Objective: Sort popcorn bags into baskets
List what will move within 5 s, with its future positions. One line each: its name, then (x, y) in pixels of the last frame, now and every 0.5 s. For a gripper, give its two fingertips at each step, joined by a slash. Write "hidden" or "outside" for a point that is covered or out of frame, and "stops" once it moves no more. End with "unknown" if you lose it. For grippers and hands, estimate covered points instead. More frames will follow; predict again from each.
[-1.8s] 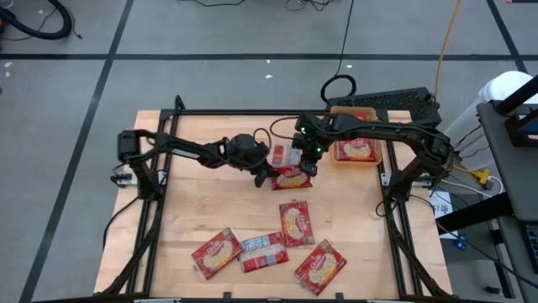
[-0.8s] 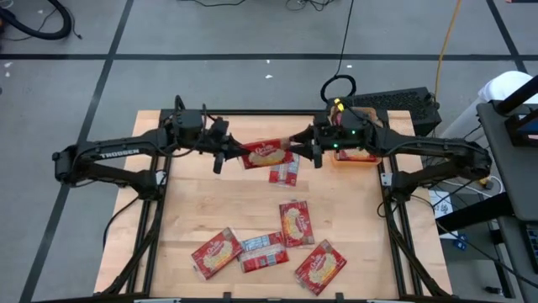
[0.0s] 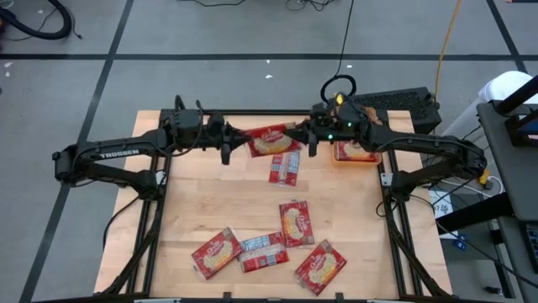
red popcorn bag: (273, 140) (305, 126) (338, 112) (351, 111) (351, 117) (352, 121) (353, 122) stops
robot's left gripper: (250, 133)/(252, 137) (242, 126)/(249, 133) (241, 129)/(246, 134) (240, 128)/(245, 133) (242, 131)/(246, 135) (243, 133)/(247, 137) (244, 136)/(248, 140) (241, 143)/(245, 148) (243, 155)/(248, 163) (269, 173)/(272, 186) (269, 176)/(276, 189)
robot's right gripper: (284, 130)/(284, 130) (316, 109)/(317, 109) (346, 101)/(346, 101) (356, 105)/(356, 105) (354, 108)/(354, 108) (353, 107)/(359, 107) (355, 102)/(364, 101) (357, 92)/(366, 92) (325, 114)/(331, 113) (315, 137)/(319, 134) (315, 142)/(319, 138)

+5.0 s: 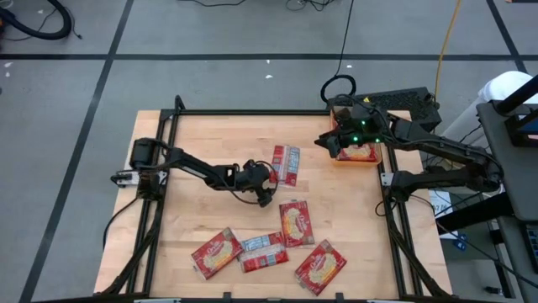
red popcorn bag: (285, 165) (285, 163) (285, 162) (284, 163) (280, 174) (280, 177) (287, 173) (297, 159) (288, 130) (276, 121) (264, 118)
robot's left gripper: (269, 176)/(276, 189) (274, 176)/(276, 179) (282, 163)/(282, 163) (277, 163)/(277, 163) (275, 171)/(275, 171) (275, 167)/(276, 167) (275, 156)/(279, 158) (271, 146)/(274, 152) (259, 124)/(261, 135) (257, 116)/(256, 124) (256, 123)/(256, 124)
robot's right gripper: (315, 142)/(319, 138) (315, 143)/(319, 138) (314, 153)/(317, 147) (295, 174)/(298, 159) (282, 180)/(285, 168) (284, 175)/(284, 174) (291, 172)/(291, 172) (304, 157)/(305, 156) (300, 126)/(300, 126) (284, 113)/(284, 113) (280, 118)/(280, 116)

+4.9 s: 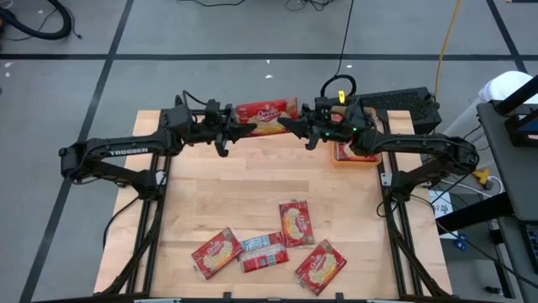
red popcorn bag: (266, 118) (256, 117) (257, 126) (272, 132) (286, 137) (314, 134) (347, 129) (353, 141) (354, 142) (355, 145) (356, 147)
robot's left gripper: (257, 124)/(257, 125) (245, 121)/(245, 122) (247, 131)/(247, 132) (253, 135)/(253, 137) (254, 127)/(255, 134) (247, 134)/(251, 143) (245, 140)/(248, 147) (244, 144)/(247, 149) (247, 159)/(249, 164) stops
robot's right gripper: (279, 117)/(278, 116) (295, 120)/(296, 117) (287, 121)/(289, 114) (279, 131)/(279, 126) (284, 128)/(284, 127) (316, 120)/(316, 119) (347, 116)/(348, 116) (355, 127)/(356, 127) (354, 127)/(355, 127) (360, 131)/(361, 131) (362, 131)/(370, 132)

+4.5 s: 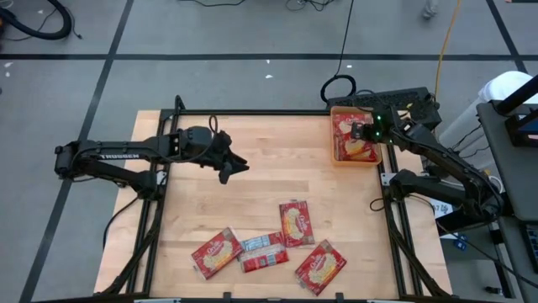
red popcorn bag: (217, 253) (217, 253) (217, 253) (217, 253) (217, 253) (217, 253) (217, 253) (227, 247) (238, 229) (245, 195) (254, 174)
robot's left gripper: (247, 162)/(249, 168) (247, 162)/(249, 168) (243, 166)/(245, 172) (219, 187)/(223, 192) (195, 222)/(204, 230) (194, 243)/(201, 251) (191, 254)/(196, 266) (205, 248)/(205, 248) (218, 227)/(218, 227) (234, 197)/(234, 197) (245, 175)/(245, 175)
robot's right gripper: (360, 131)/(361, 131) (362, 131)/(370, 132) (360, 127)/(371, 129) (329, 127)/(335, 127) (321, 144)/(326, 143) (319, 151)/(324, 149) (319, 152)/(324, 150) (318, 148)/(322, 146) (307, 151)/(310, 149) (293, 170)/(295, 165) (283, 167)/(281, 160)

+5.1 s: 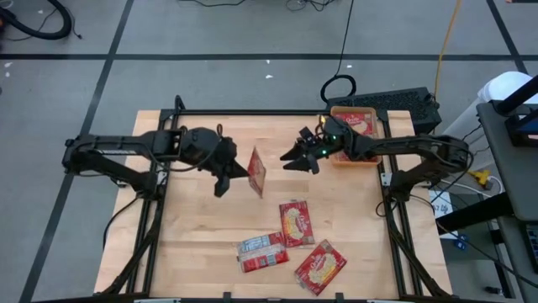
red popcorn bag: (256, 172) (273, 175) (273, 177) (269, 179) (267, 179) (277, 168) (309, 138) (334, 123) (346, 120) (352, 120) (353, 123)
robot's left gripper: (249, 174)/(249, 174) (265, 175)/(265, 175) (266, 177)/(266, 177) (263, 179)/(263, 179) (240, 176)/(240, 176) (229, 152)/(234, 162) (224, 150)/(232, 161) (233, 169)/(239, 175) (236, 170)/(242, 175) stops
robot's right gripper: (283, 166)/(280, 159) (285, 158)/(279, 152) (279, 161)/(273, 156) (269, 167)/(262, 163) (267, 166)/(266, 166) (274, 156)/(274, 156) (310, 122)/(310, 122) (339, 110)/(340, 110) (350, 108)/(351, 108) (353, 110)/(353, 110) (352, 110)/(355, 110)

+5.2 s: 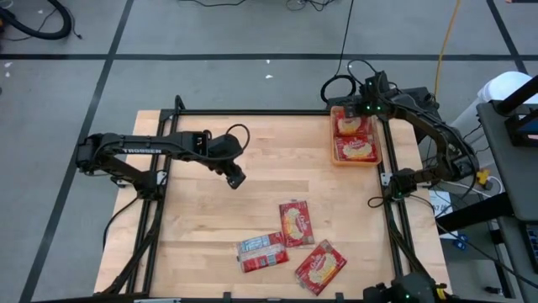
red popcorn bag with blue and white label: (262, 252) (262, 252) (262, 252) (262, 252) (262, 252) (262, 252) (263, 252) (266, 252) (266, 247) (263, 232) (262, 215)
robot's left gripper: (238, 170)/(243, 176) (234, 174)/(238, 180) (233, 175)/(236, 181) (232, 174)/(236, 180) (232, 174)/(237, 179) (240, 224)/(241, 232) (233, 242)/(232, 260) (240, 243)/(238, 255) (247, 236)/(247, 236) (247, 214)/(247, 214) (250, 191)/(250, 191)
robot's right gripper: (351, 108)/(357, 107) (352, 98)/(361, 97) (348, 119)/(355, 119) (349, 136)/(355, 137) (346, 132)/(351, 132) (335, 134)/(339, 135) (330, 143)/(333, 143) (324, 146)/(327, 146) (321, 151)/(324, 151) (307, 146)/(308, 146) (276, 169)/(277, 166)

